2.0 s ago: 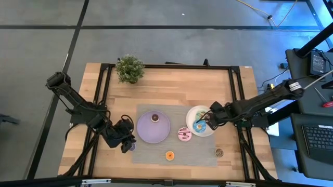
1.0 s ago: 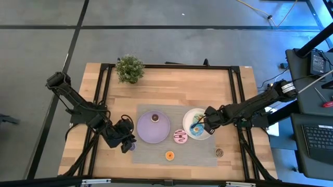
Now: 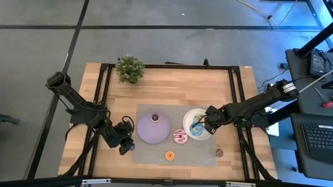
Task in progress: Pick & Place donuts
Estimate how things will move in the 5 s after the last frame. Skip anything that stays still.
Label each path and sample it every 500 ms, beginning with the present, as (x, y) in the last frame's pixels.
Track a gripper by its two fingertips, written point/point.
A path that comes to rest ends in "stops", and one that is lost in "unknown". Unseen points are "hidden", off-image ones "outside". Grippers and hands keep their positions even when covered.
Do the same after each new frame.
robot's left gripper: (133, 142)/(134, 145) (128, 144)/(129, 147) (129, 143)/(131, 145) (128, 142)/(131, 147) (129, 144)/(132, 147) (133, 144)/(134, 145) (145, 125)/(146, 126) (146, 120)/(146, 120) (145, 120)/(145, 120) (145, 120)/(145, 121) (145, 122)/(146, 123)
robot's right gripper: (211, 124)/(215, 119) (213, 118)/(218, 114) (211, 115)/(216, 111) (212, 115)/(217, 111) (212, 115)/(217, 111) (212, 115)/(217, 111) (212, 115)/(216, 110) (211, 115)/(216, 111) (209, 114)/(214, 110) (209, 114)/(214, 110) (203, 116)/(208, 111)

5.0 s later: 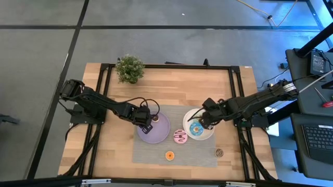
robot's left gripper: (145, 122)/(146, 123) (144, 120)/(146, 122) (142, 119)/(145, 122) (143, 117)/(145, 120) (157, 121)/(158, 124) (164, 146)/(164, 151) (170, 154)/(172, 157) (173, 150)/(174, 153) (170, 151)/(171, 153) stops
robot's right gripper: (203, 116)/(208, 111) (192, 117)/(195, 112) (188, 118)/(191, 113) (188, 118)/(192, 113) (191, 117)/(194, 111) (194, 116)/(196, 110) stops

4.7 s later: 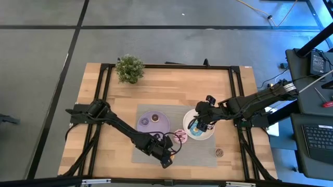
small orange donut: (170, 155) (170, 155) (170, 155) hidden hidden hidden hidden hidden hidden (159, 126) (159, 126)
robot's left gripper: (168, 151)/(169, 153) (168, 152)/(169, 154) (168, 153)/(169, 155) (169, 154)/(169, 154) (164, 135)/(164, 135) (158, 125)/(158, 125) (157, 126)/(158, 127) (156, 123)/(159, 126) (156, 120)/(160, 124) (152, 113)/(156, 118) (152, 112)/(156, 117)
robot's right gripper: (194, 117)/(197, 110) (194, 117)/(197, 110) (194, 117)/(197, 110) (195, 117)/(197, 110) (196, 116)/(199, 110) (196, 116)/(199, 110) (196, 116)/(199, 110) (196, 116)/(199, 110) (197, 121)/(199, 115) (186, 134)/(186, 127) (181, 135)/(180, 129)

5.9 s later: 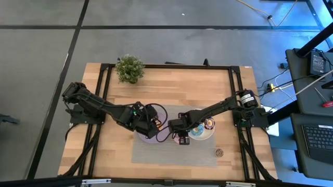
pink striped donut: (180, 137) (185, 131) (189, 125) (194, 119) stops
robot's right gripper: (180, 134)/(180, 131) (178, 132)/(178, 131) (191, 121)/(190, 120) (195, 117)/(195, 116) (194, 117)/(194, 116) (193, 118)/(194, 114) (193, 118)/(195, 114) (192, 116)/(193, 111) (192, 115)/(193, 110) (192, 112)/(194, 107) (200, 125)/(202, 120)

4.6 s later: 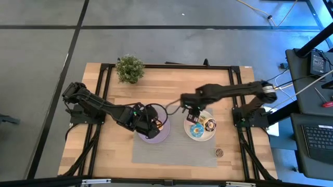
small brown donut: (219, 153) (219, 153) hidden (219, 153) (219, 153) hidden hidden hidden hidden hidden (185, 137)
robot's left gripper: (153, 115)/(156, 120) (157, 116)/(160, 121) (161, 118)/(164, 122) (161, 118)/(164, 122) (161, 118)/(164, 122) (161, 118)/(164, 122) (161, 118)/(164, 122) (161, 119)/(164, 123) (161, 121)/(163, 126) (165, 126)/(166, 131) (156, 125)/(158, 131)
robot's right gripper: (193, 112)/(195, 108) (201, 128)/(203, 123) (216, 144)/(218, 139) (222, 151)/(226, 147) (220, 152)/(224, 149) (220, 152)/(223, 149) (220, 152)/(223, 150) (221, 152)/(222, 151) (222, 153)/(223, 152) (205, 147)/(206, 146) (191, 137)/(191, 136)

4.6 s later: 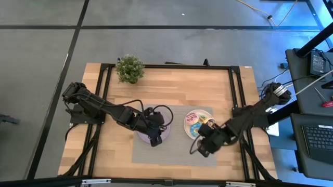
small brown donut: hidden (185, 137) (169, 130) (161, 131) (157, 132) stops
robot's left gripper: (163, 125)/(164, 130) (155, 125)/(157, 131) (153, 118)/(155, 124) (143, 112)/(145, 116) (143, 113)/(145, 117) (142, 112)/(144, 116) (144, 119)/(146, 124) (146, 128)/(148, 132) (150, 131)/(153, 135) (147, 129)/(150, 132) (144, 131)/(147, 134)
robot's right gripper: (202, 144)/(202, 143) (186, 136)/(187, 135) (169, 129)/(169, 129) (162, 131)/(162, 130) (155, 132)/(155, 131) (155, 136)/(155, 134) (154, 135)/(156, 132) (155, 134)/(156, 131) (154, 132)/(156, 129) (156, 133)/(157, 130) (159, 134)/(160, 131)

